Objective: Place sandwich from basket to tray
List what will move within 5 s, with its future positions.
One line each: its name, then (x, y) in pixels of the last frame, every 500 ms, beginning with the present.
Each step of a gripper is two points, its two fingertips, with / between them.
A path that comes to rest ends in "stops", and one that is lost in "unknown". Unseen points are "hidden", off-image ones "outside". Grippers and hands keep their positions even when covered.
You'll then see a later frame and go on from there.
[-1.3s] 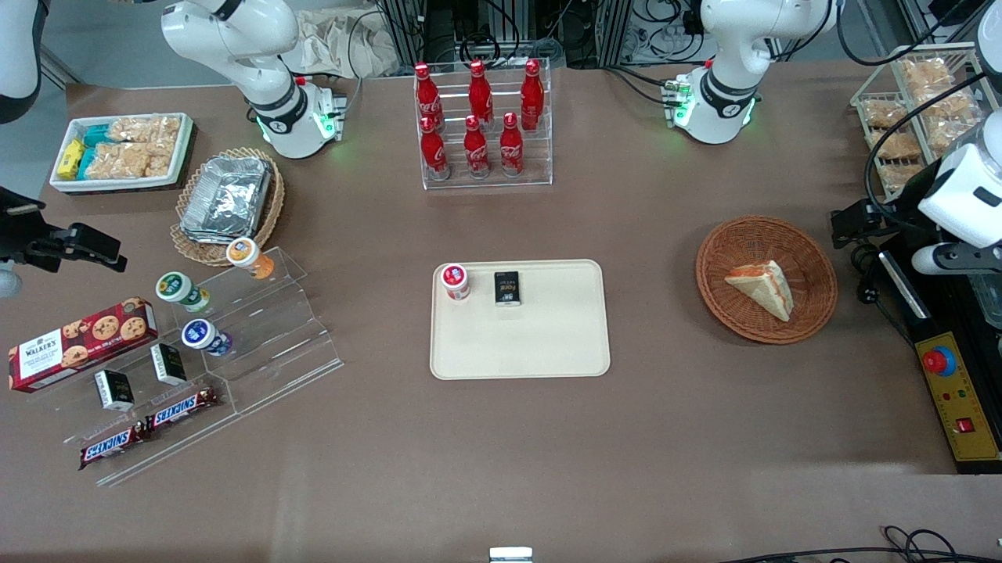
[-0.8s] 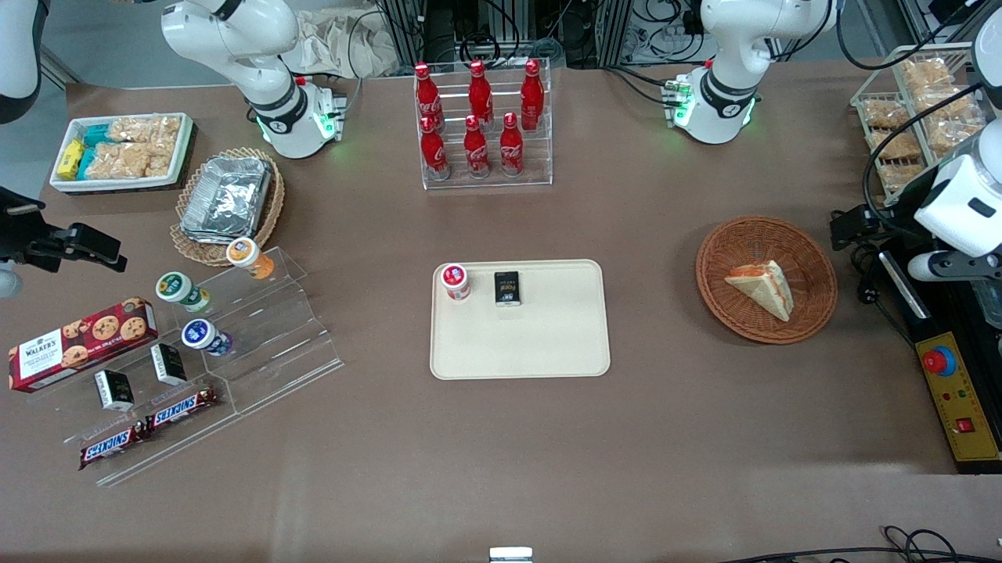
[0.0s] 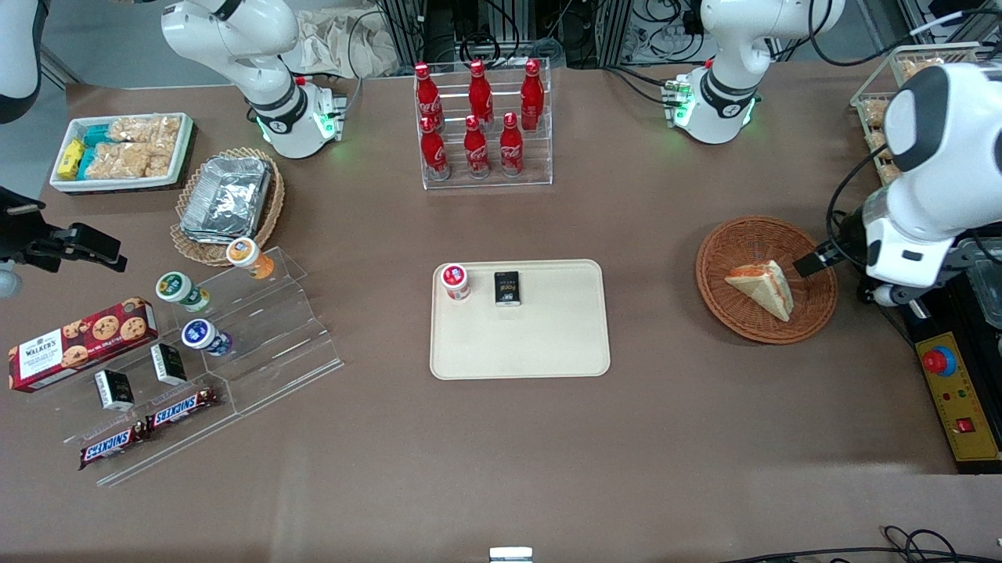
triangular sandwich: (762, 288) (762, 288) (762, 288) (762, 288) (772, 282) (794, 271) (823, 254) (730, 251) (617, 286) (584, 307) (582, 312)
gripper: (801, 269)/(846, 243) (774, 268)/(808, 239) (764, 278)/(791, 248) (761, 288)/(783, 258) (760, 284)/(770, 269) (788, 268)/(797, 260) (825, 246)/(838, 239) (720, 229)/(735, 227) (605, 264)/(618, 262) (577, 289)/(589, 289) (575, 301)/(586, 302)

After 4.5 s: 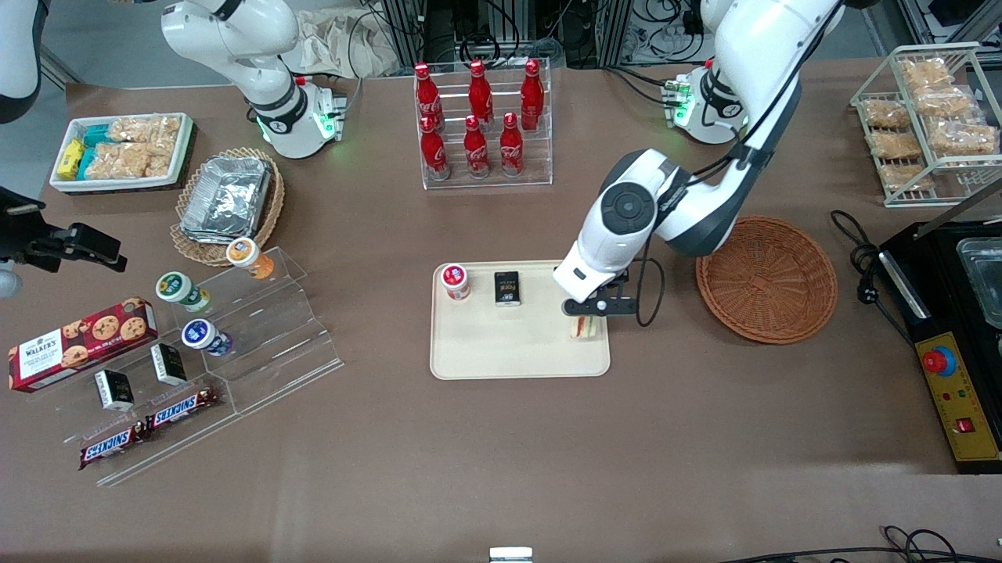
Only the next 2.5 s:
gripper: (578, 289)/(589, 289) (575, 301)/(586, 301) (564, 303)/(601, 304) (562, 315)/(605, 314) (619, 322)/(668, 308) (754, 280)/(811, 265)

